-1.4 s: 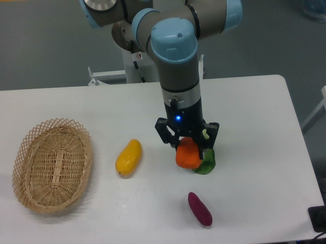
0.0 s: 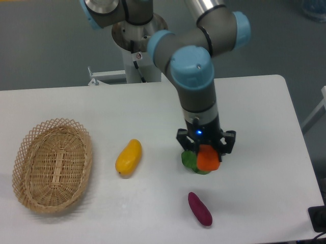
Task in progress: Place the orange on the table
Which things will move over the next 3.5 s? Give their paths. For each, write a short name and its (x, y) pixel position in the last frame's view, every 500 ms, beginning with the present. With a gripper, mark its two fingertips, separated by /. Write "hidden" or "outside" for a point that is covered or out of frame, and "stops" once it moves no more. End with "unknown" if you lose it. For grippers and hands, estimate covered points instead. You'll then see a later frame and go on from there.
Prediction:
orange: (208, 158) (228, 155) (239, 156) (240, 159) (242, 158) stops
gripper: (219, 158)/(200, 157) (239, 151)/(222, 150) (249, 153)/(233, 154) (248, 156)/(232, 156) (251, 156)/(230, 156) (259, 154)/(231, 155) (259, 151)/(228, 150) (238, 152)/(206, 143)

